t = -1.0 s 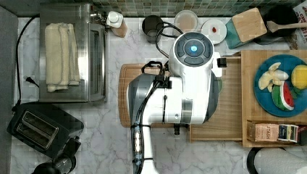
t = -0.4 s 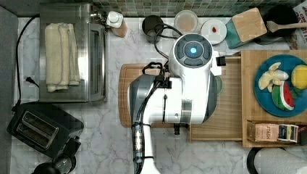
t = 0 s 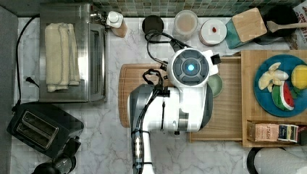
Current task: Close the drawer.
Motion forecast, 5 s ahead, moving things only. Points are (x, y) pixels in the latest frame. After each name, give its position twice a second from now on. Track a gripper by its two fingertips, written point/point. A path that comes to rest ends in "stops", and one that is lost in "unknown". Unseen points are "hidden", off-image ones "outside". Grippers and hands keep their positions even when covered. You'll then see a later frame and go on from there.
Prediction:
wooden drawer with black handle: (214, 99) (214, 99) (214, 99) (214, 99) (214, 99) (216, 99) (218, 99) (233, 99) (251, 99) (265, 99) (265, 99)
small green bowl: (210, 85) (210, 85) (210, 85) (210, 85) (210, 85) (210, 85) (212, 85) (227, 85) (246, 85) hidden hidden
gripper: (180, 77)/(176, 74) (163, 85)/(159, 84) (152, 89)/(148, 88) (157, 95)/(153, 95) (158, 91)/(155, 91) (161, 94)/(157, 94) (175, 95)/(172, 96) (189, 94)/(186, 95) (210, 95)/(206, 95) (224, 93)/(220, 94) (224, 93)/(220, 94)

